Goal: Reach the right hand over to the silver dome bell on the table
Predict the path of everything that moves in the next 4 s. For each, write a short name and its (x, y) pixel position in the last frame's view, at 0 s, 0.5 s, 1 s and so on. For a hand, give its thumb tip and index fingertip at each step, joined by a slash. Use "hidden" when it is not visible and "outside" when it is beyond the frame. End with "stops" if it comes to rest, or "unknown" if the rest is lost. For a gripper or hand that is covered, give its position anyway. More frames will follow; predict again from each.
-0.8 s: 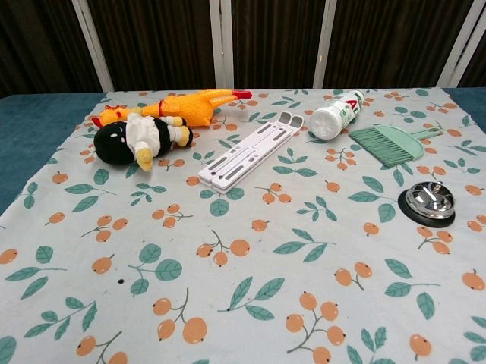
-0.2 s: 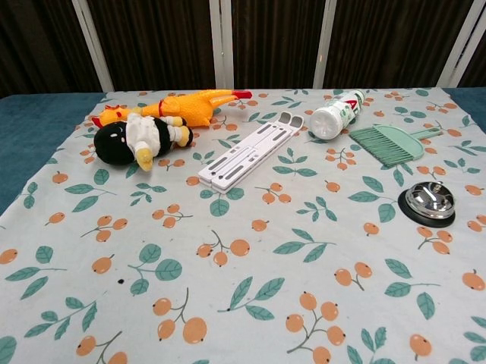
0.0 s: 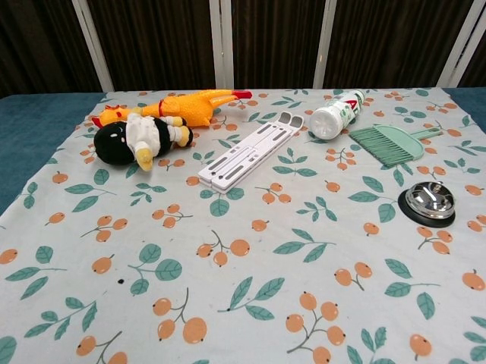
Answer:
five-fingered robot hand: outside outside (484, 144)/(454, 116) (445, 171)/(399, 146) (421, 185)/(377, 162) (412, 188)/(369, 165) outside outside outside

